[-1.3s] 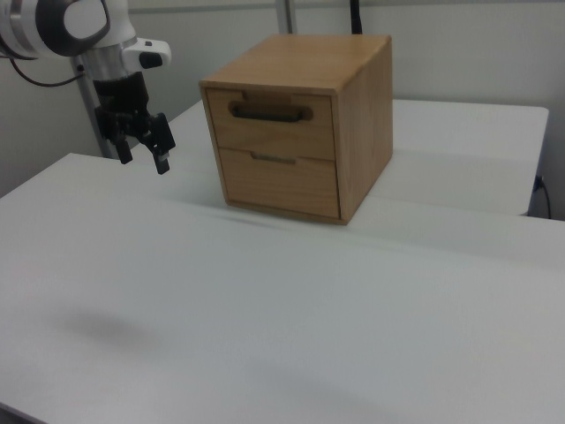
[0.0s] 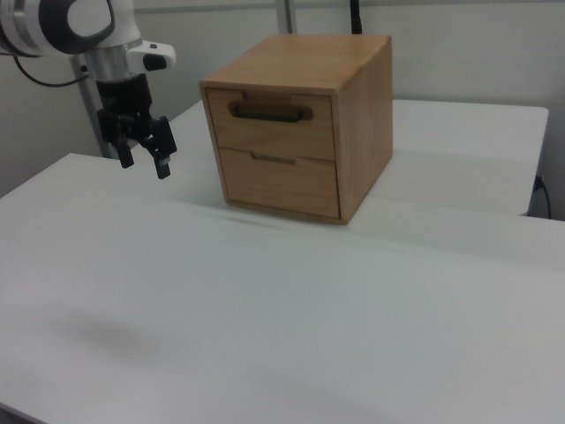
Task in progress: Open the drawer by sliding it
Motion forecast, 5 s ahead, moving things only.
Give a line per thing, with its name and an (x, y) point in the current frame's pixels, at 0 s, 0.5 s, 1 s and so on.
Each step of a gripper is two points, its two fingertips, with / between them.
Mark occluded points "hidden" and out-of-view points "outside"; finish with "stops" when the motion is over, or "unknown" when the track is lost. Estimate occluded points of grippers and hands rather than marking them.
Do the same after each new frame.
gripper: (166, 177)/(133, 168) (181, 172)/(158, 157) (189, 151)/(194, 124) (209, 139)/(226, 106) (230, 133)/(242, 96) (251, 132)/(261, 93) (245, 144)/(254, 105) (250, 138)/(258, 106) (255, 139)/(261, 113) (265, 126)/(267, 114) (265, 122)/(266, 115)

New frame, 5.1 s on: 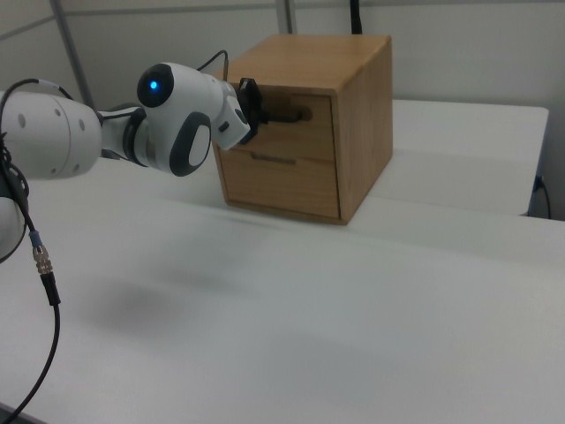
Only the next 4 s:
wooden drawer with black handle: (275, 122) (267, 130) (262, 135) (257, 140) (253, 145) stops
gripper: (265, 122)/(266, 115) (256, 130)/(257, 123) (240, 146)/(241, 138) (232, 153)/(233, 145) (230, 173)/(237, 146) (207, 145)/(223, 105) (181, 139)/(181, 107) (166, 153)/(146, 136) (160, 160)/(128, 153)

